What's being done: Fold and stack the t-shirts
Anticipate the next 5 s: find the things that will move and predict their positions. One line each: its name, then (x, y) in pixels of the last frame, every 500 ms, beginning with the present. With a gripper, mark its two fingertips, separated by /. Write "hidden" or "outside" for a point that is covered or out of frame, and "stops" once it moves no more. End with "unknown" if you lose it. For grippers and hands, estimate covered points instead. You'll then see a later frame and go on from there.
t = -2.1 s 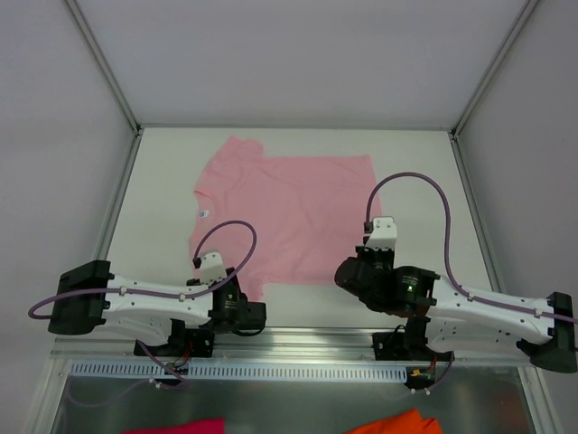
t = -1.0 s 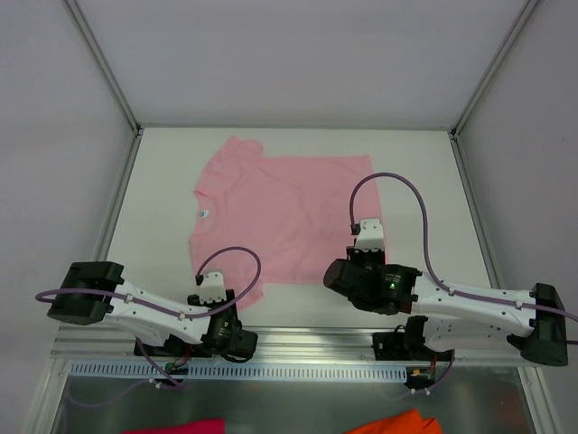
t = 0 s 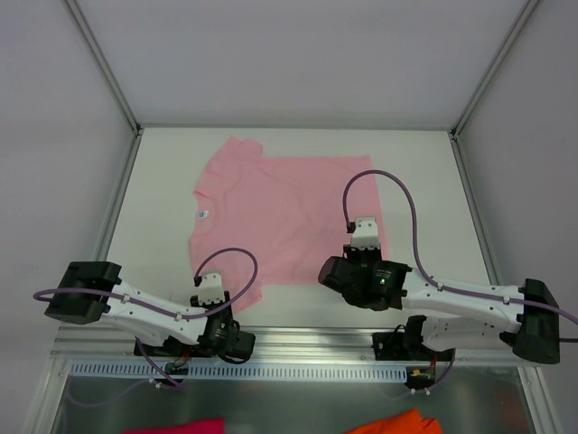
robot's left gripper: (209, 315)/(224, 312) (211, 319)/(225, 319) (209, 320)/(223, 320) (209, 318)/(219, 318) (214, 317)/(215, 317) (212, 310)/(213, 310) (216, 304)/(217, 304) (214, 299)/(216, 299) (214, 298)/(215, 298) (216, 298)/(217, 298) (220, 298)/(221, 299)
robot's right gripper: (367, 247)/(368, 247) (367, 247)/(367, 247) (364, 247)/(365, 247) (364, 247)/(364, 246) (362, 247)/(363, 247) (358, 248)/(378, 247) (386, 259)/(397, 263) (393, 264)/(402, 269) (388, 278)/(396, 282) stops

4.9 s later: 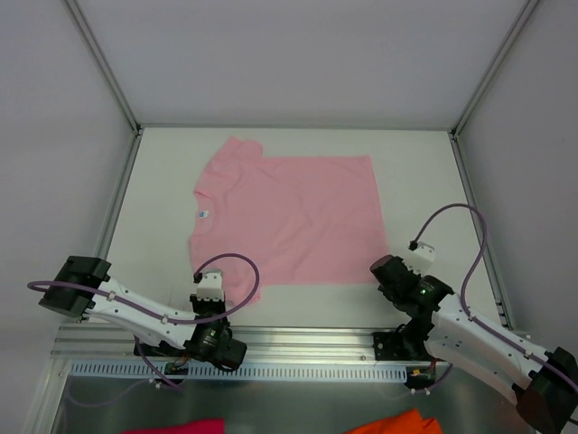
pink t-shirt: (283, 220) (283, 220) (283, 220) (283, 220) (283, 220) (283, 220) (283, 219) (284, 216) (286, 208) (287, 204) (289, 204)
robot's left gripper: (219, 298)/(220, 298) (220, 299)/(221, 299) (220, 299)/(221, 299) (220, 299)/(221, 299) (220, 299)/(221, 299) (220, 299)/(221, 299) (224, 295)/(225, 295) (231, 269)/(232, 269) (216, 248)/(217, 248) (210, 235)/(211, 234) (221, 227)/(222, 227)
robot's right gripper: (387, 282)/(396, 286) (382, 275)/(399, 283) (380, 270)/(396, 280) (381, 271)/(390, 276) (381, 270)/(390, 275) (386, 273)/(386, 273) (387, 261)/(387, 261) (385, 248)/(385, 248) (395, 227)/(395, 227) (396, 220)/(396, 220) (400, 223)/(400, 223)

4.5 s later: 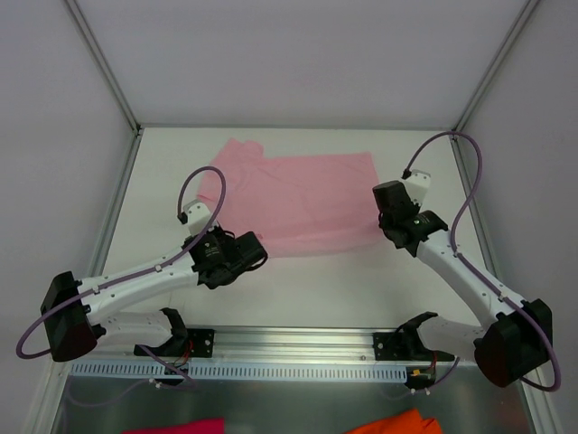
robot's left gripper: (211, 234)/(212, 234) (222, 227)/(223, 227) (225, 225)/(226, 225) (234, 225)/(235, 225) (234, 224)/(235, 224) (237, 225)/(238, 225) (240, 225)/(241, 225) (240, 225)/(241, 225) (239, 226)/(240, 226) (240, 226)/(241, 226) (235, 220)/(236, 220)
robot's right gripper: (396, 220)/(396, 220) (401, 223)/(401, 223) (403, 241)/(417, 246) (400, 262)/(412, 267) (381, 266)/(392, 270) (387, 268)/(399, 273) (393, 268)/(406, 274) (392, 269)/(405, 274) (389, 268)/(401, 274) (393, 268)/(393, 268) (401, 255)/(401, 255)

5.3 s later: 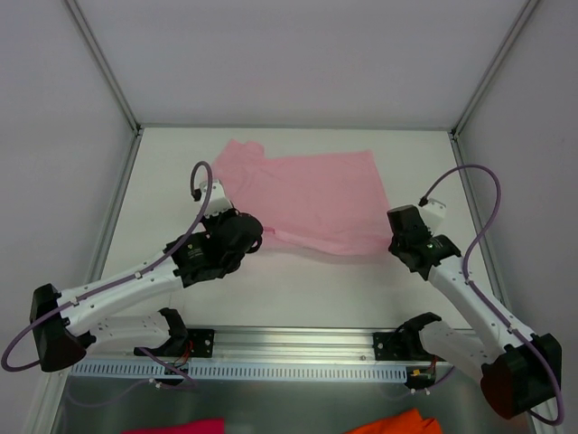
pink t-shirt: (294, 201) (300, 200) (306, 206) (309, 212) (310, 213) stops
robot's left gripper: (228, 212)/(229, 212) (211, 212)/(212, 212) (216, 215)/(217, 215) (232, 218)/(233, 217) (235, 217)/(236, 217) (234, 214)/(235, 214) (236, 213)/(237, 213) (237, 239)/(239, 239) (242, 252)/(244, 251) (239, 248)/(240, 248) (231, 244)/(232, 244)
robot's right gripper: (403, 246)/(403, 246) (412, 234)/(412, 234) (423, 242)/(423, 242) (402, 237)/(402, 237) (414, 222)/(414, 222) (413, 223)/(413, 223) (426, 225)/(426, 225) (431, 237)/(431, 237) (430, 239)/(430, 239) (424, 242)/(424, 242) (420, 230)/(420, 230)

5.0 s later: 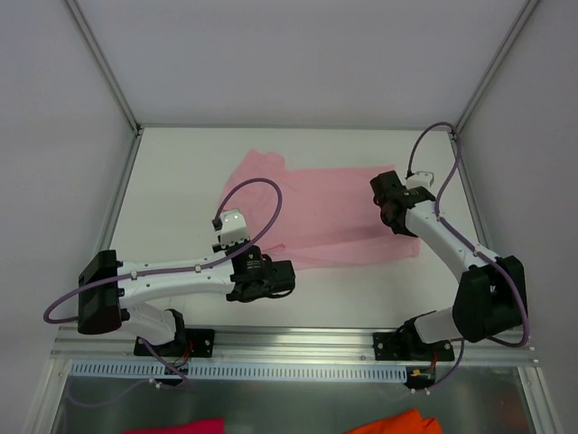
robot's left gripper: (231, 244)/(232, 244) (231, 244)/(233, 244) (253, 242)/(254, 242) (249, 241)/(250, 241) (242, 239)/(243, 239) (244, 234)/(245, 234) (248, 227)/(249, 227) (240, 217)/(241, 217) (246, 208)/(247, 208) (247, 195)/(248, 195) (249, 199)/(250, 199)
robot's right gripper: (421, 231)/(421, 231) (412, 224)/(412, 224) (413, 221)/(413, 221) (410, 217)/(410, 217) (407, 216)/(407, 216) (401, 213)/(418, 212) (406, 205)/(426, 207) (402, 203)/(422, 205) stops

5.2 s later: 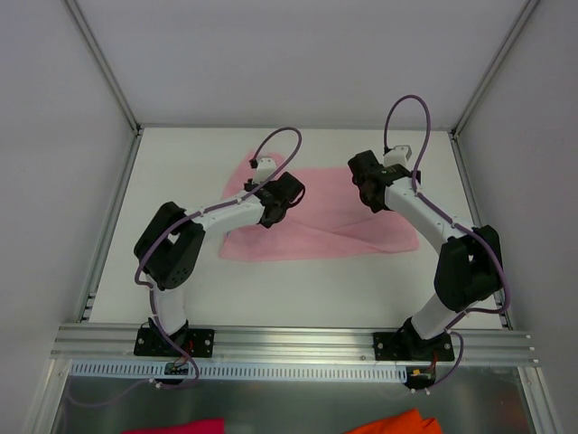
pink t-shirt: (313, 211) (313, 211) (313, 211) (313, 211) (313, 211) (313, 211) (313, 211) (302, 217) (296, 221) (291, 223) (291, 223)
robot's left gripper: (249, 204)/(250, 204) (257, 224)/(258, 224) (237, 251)/(265, 250) (240, 238)/(268, 236) (252, 235)/(254, 235) (254, 238)/(254, 238) (252, 239)/(253, 239) (241, 248)/(242, 248) (237, 258)/(238, 258) (235, 262)/(236, 262) (239, 263)/(240, 263)
robot's right gripper: (401, 203)/(421, 204) (397, 203)/(417, 204) (393, 205)/(413, 205) (388, 205)/(408, 204) (384, 209)/(397, 209) (380, 224)/(380, 224) (370, 224)/(370, 224) (369, 226)/(369, 226) (371, 221)/(372, 221) (372, 202)/(372, 202) (375, 193)/(375, 193)

